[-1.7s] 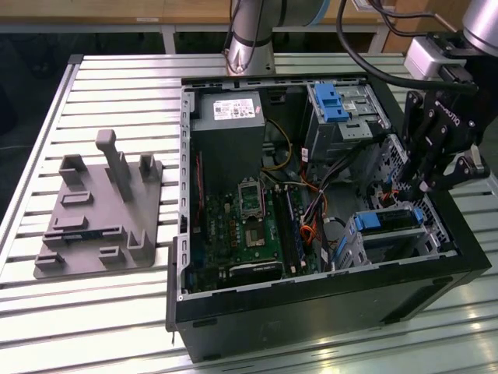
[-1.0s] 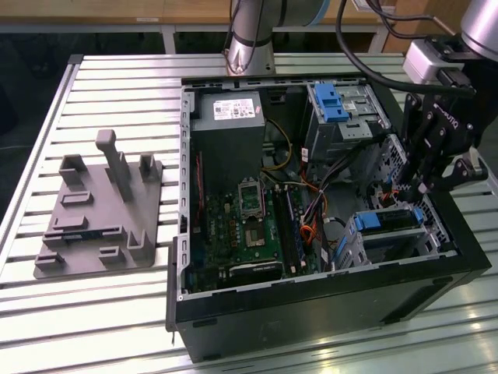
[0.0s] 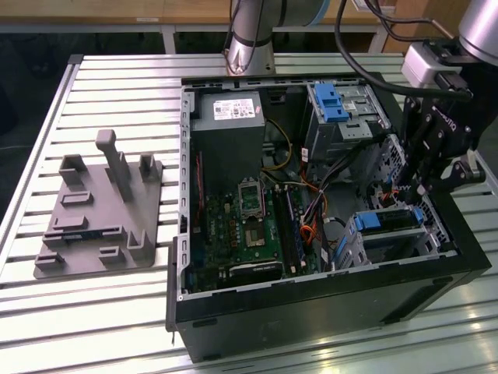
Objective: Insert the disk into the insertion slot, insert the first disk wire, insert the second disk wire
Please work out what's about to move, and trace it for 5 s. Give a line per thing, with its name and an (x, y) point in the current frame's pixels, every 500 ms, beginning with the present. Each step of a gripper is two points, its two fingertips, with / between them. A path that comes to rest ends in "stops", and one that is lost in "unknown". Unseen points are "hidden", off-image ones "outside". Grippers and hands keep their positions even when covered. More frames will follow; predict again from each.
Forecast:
gripper: (410, 169)/(421, 181) (410, 169)/(420, 181) (411, 172)/(418, 180) (413, 175)/(416, 178) (413, 174)/(415, 177) (412, 173)/(415, 176) (410, 171)/(412, 174) (408, 170)/(411, 173) (409, 171)/(411, 174) stops

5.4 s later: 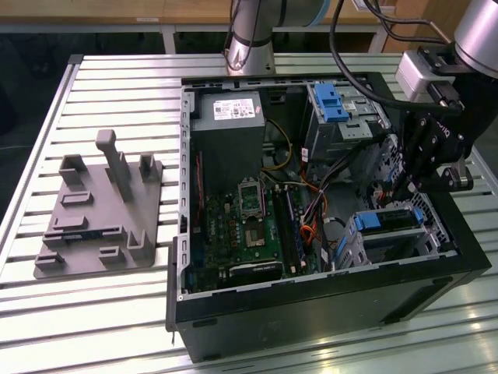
black disk connector with red and orange wires: (391, 196) (391, 197) (391, 198) (393, 199) (394, 201) (395, 201) (395, 202) stops
gripper: (408, 175)/(410, 178) (408, 175)/(410, 178) (409, 176)/(411, 180) (411, 178)/(413, 182) (412, 180)/(415, 183) (413, 181)/(416, 184) (413, 181)/(416, 185) (413, 183)/(416, 186) (413, 186)/(415, 189) stops

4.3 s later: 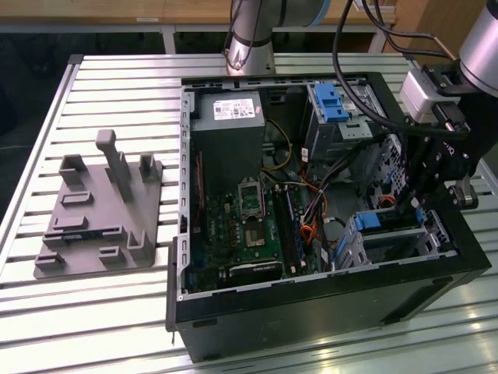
gripper: (413, 186)/(415, 189) (412, 187)/(415, 190) (412, 187)/(414, 191) (412, 189)/(414, 192) (411, 188)/(415, 193) (412, 176)/(423, 190) (417, 163)/(428, 176) (421, 155)/(432, 168) stops

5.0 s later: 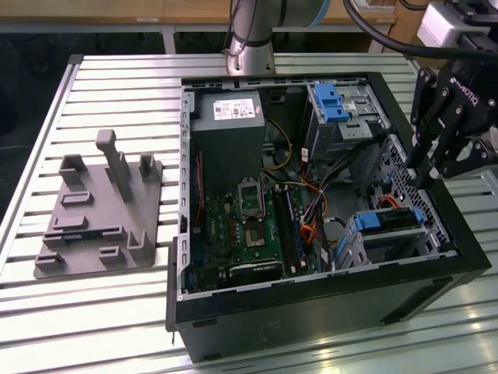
gripper: (419, 153)/(431, 167) (411, 151)/(423, 164) (406, 156)/(418, 168) (402, 156)/(413, 168) (397, 156)/(409, 168) (396, 158)/(409, 170) (394, 162)/(406, 173) (391, 166)/(404, 177) (392, 166)/(405, 177) (385, 164)/(397, 174) (383, 163)/(396, 174)

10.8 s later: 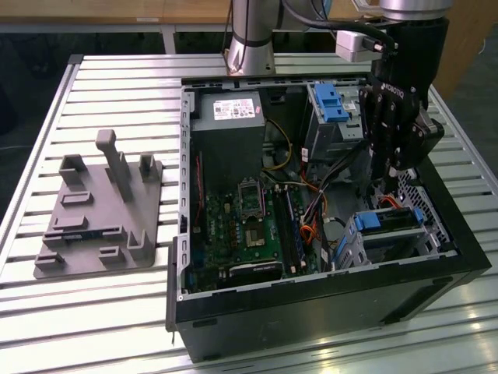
gripper: (382, 169)/(395, 177) (382, 169)/(395, 177) (381, 170)/(394, 178) (381, 170)/(394, 178) (382, 171)/(394, 179) (386, 174)/(391, 177) (386, 175)/(391, 178) stops

